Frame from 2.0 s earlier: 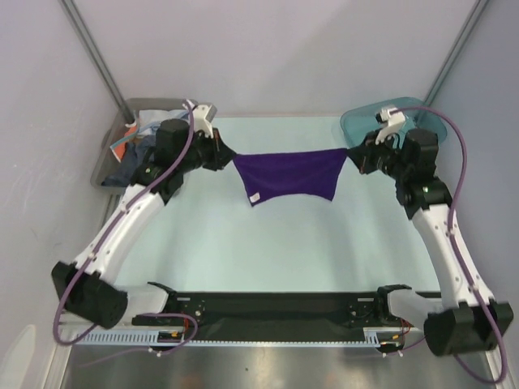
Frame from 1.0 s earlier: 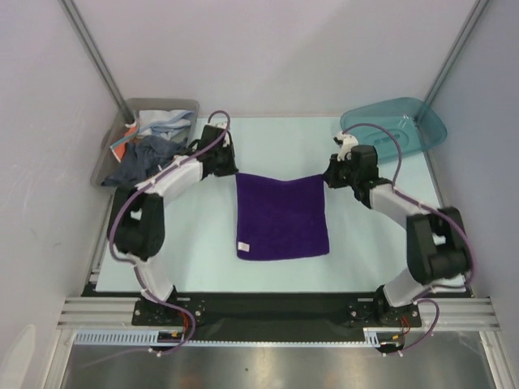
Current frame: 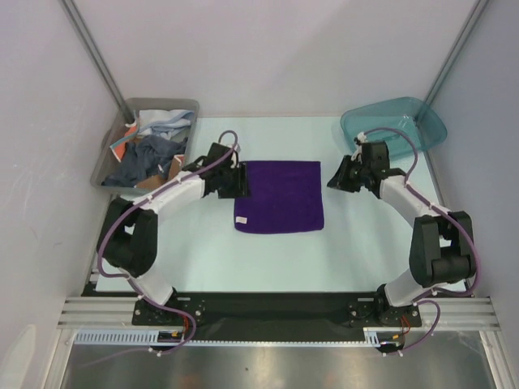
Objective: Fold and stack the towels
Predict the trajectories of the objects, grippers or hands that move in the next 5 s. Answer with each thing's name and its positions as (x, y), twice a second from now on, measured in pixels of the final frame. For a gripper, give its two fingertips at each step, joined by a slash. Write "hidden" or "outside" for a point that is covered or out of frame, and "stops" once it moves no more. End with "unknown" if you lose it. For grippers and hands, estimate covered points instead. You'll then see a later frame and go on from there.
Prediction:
robot's left gripper: (236, 196)/(249, 194) (229, 220)/(242, 217) (229, 147)/(244, 147) (230, 157)/(242, 160) (233, 156)/(243, 159) (235, 160)/(242, 162) (239, 160)/(239, 160) (237, 155)/(237, 155) (232, 158)/(232, 158) (240, 152)/(247, 153) (242, 161)/(250, 163)
robot's right gripper: (328, 185)/(330, 185) (318, 221)/(319, 222) (313, 162)/(321, 162) (317, 161)/(324, 159) (315, 161)/(319, 160) (315, 162)/(319, 160) (317, 162)/(317, 162) (320, 158)/(320, 158) (322, 168)/(322, 168) (322, 174)/(322, 174) (323, 166)/(323, 166)

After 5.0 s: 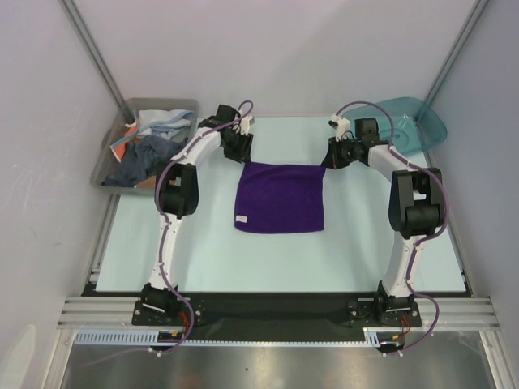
robot's left gripper: (242, 162)/(250, 164) (248, 163)/(248, 163) (244, 148)/(244, 148) (240, 153)/(240, 153) (233, 167)/(233, 167) (230, 193)/(230, 193) (232, 202)/(232, 202) (222, 212)/(231, 213) (231, 205)/(241, 205) (221, 221)/(231, 221) (223, 213)/(236, 210)
robot's right gripper: (323, 165)/(323, 165) (322, 165)/(322, 165) (322, 157)/(322, 157) (324, 162)/(324, 162) (320, 173)/(320, 173) (318, 195)/(318, 195) (320, 203)/(320, 203) (319, 214)/(325, 213) (314, 203)/(318, 203) (315, 218)/(320, 219) (318, 217)/(325, 219)

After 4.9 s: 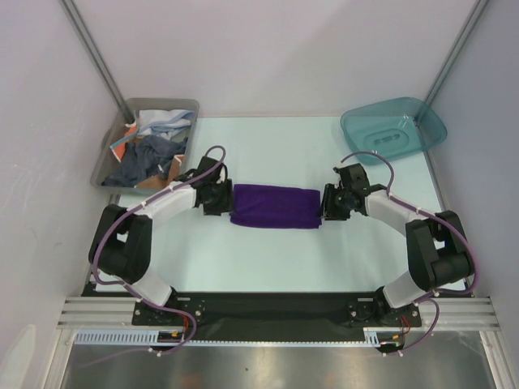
purple towel: (276, 206) (276, 206) (276, 206) (276, 208) (275, 211) (275, 211) (275, 211) (275, 211) (276, 209) (283, 198) (316, 164)
robot's left gripper: (221, 214)/(235, 212) (228, 216)/(238, 214) (233, 215)/(233, 215) (230, 223)/(230, 223) (220, 217)/(231, 215) (232, 201)/(242, 200) (232, 206)/(243, 204) (228, 209)/(239, 207) (227, 210)/(237, 208) (210, 191)/(226, 189) (210, 191)/(226, 190)
robot's right gripper: (318, 216)/(325, 218) (316, 221)/(323, 223) (319, 220)/(319, 220) (321, 222)/(321, 222) (322, 221)/(326, 223) (312, 198)/(315, 199) (312, 195)/(321, 198) (309, 205)/(319, 207) (309, 212)/(311, 212) (316, 185)/(316, 185) (342, 144)/(342, 144)

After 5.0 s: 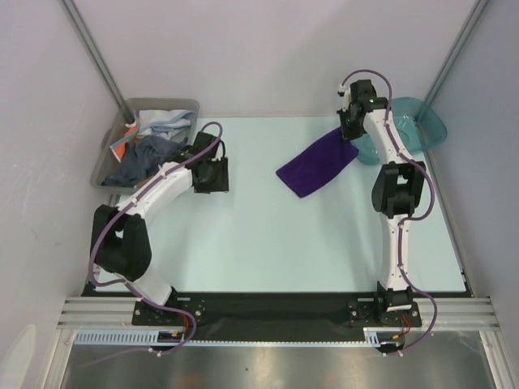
purple towel: (318, 162) (340, 149) (353, 140) (361, 138) (372, 134) (385, 133) stops
dark gray towel: (144, 160) (144, 160) (144, 160) (144, 160) (144, 160) (144, 160) (144, 160) (146, 159) (156, 144) (177, 120) (225, 150)
robot's left gripper: (210, 191)/(226, 190) (212, 194)/(228, 193) (213, 194)/(228, 193) (216, 194)/(231, 193) (221, 195)/(236, 194) (223, 194)/(238, 193) (203, 151)/(222, 149) (153, 148)/(169, 144) (170, 147)/(170, 147) (193, 75)/(193, 75) (242, 231)/(253, 230)
robot's right gripper: (346, 141)/(346, 141) (374, 131)/(374, 131) (384, 120)/(384, 120) (392, 125)/(392, 125) (407, 114)/(407, 114) (406, 117)/(424, 113) (382, 90)/(410, 88) (301, 124)/(327, 118) (287, 145)/(311, 138) (294, 141)/(321, 133) (315, 173)/(341, 171)

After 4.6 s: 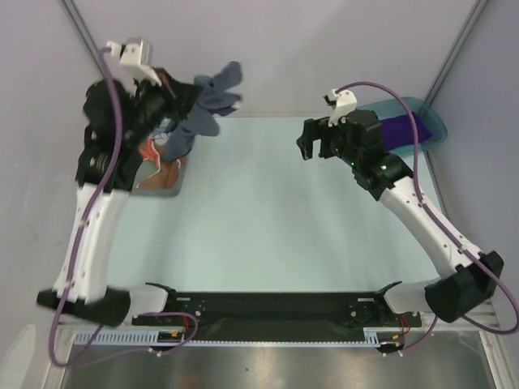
dark gray towel: (200, 108) (231, 160) (254, 199) (254, 199) (254, 199) (254, 200) (255, 200) (256, 201) (259, 202) (262, 203) (268, 211)
robot's left gripper: (203, 86)/(203, 86) (239, 233)/(252, 233) (204, 162)/(218, 157) (194, 159)/(208, 156) (203, 168)/(216, 165) (210, 169)/(224, 166) (205, 150)/(219, 149) (203, 156)/(216, 157) (206, 159)/(212, 160) (220, 163)/(220, 163) (236, 187)/(239, 186)
robot's right gripper: (299, 140)/(326, 133) (315, 177)/(339, 175) (272, 143)/(281, 141) (257, 141)/(264, 141) (252, 146)/(253, 146) (286, 172)/(286, 172) (278, 158)/(284, 159) (262, 151)/(271, 154) (263, 151)/(265, 152) (292, 161)/(292, 161) (316, 180)/(316, 180)

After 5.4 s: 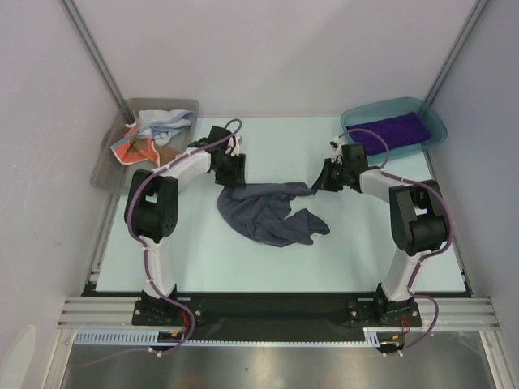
dark gray towel: (268, 214) (268, 214) (268, 214) (281, 179) (295, 184) (292, 175) (277, 171) (275, 170) (274, 180) (273, 190) (273, 195)
robot's left gripper: (233, 186)/(244, 186) (234, 179)/(242, 181) (239, 184)/(239, 184) (237, 130)/(237, 130) (198, 134)/(198, 134) (207, 89)/(207, 89) (226, 68)/(226, 68) (236, 82)/(236, 82) (234, 125)/(234, 125) (233, 154)/(233, 154) (231, 179)/(231, 179)
robot's right gripper: (314, 187)/(314, 187) (316, 185)/(316, 185) (316, 184)/(316, 184) (338, 124)/(338, 124) (406, 147)/(406, 147) (409, 98)/(409, 98) (337, 75)/(337, 75) (326, 90)/(326, 90) (320, 127)/(320, 127) (321, 161)/(321, 161) (321, 185)/(321, 185)

